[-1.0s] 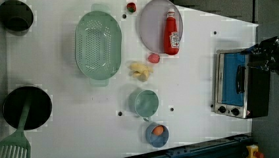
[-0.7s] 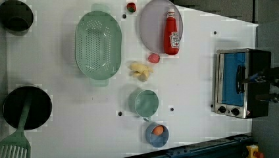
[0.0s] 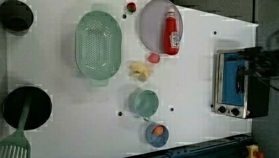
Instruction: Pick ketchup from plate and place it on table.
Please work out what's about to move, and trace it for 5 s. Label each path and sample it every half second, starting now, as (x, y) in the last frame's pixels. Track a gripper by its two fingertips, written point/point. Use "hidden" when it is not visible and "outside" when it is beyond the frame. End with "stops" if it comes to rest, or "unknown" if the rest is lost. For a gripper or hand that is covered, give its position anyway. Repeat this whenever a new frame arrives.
red ketchup bottle: (171, 34) (171, 34) (171, 34) (171, 34) (170, 32) (169, 30) (171, 27) (179, 33) (218, 24) (245, 39) (215, 61)
black robot gripper: (226, 59)/(240, 72) (191, 65)/(205, 71) (180, 52)/(195, 56) (173, 43)/(185, 45) (163, 45)/(176, 45) (160, 43)/(173, 43) (162, 40)/(173, 41) (171, 45)/(182, 46) (207, 37)/(217, 38) (230, 51)/(239, 53) (202, 72)/(212, 72)

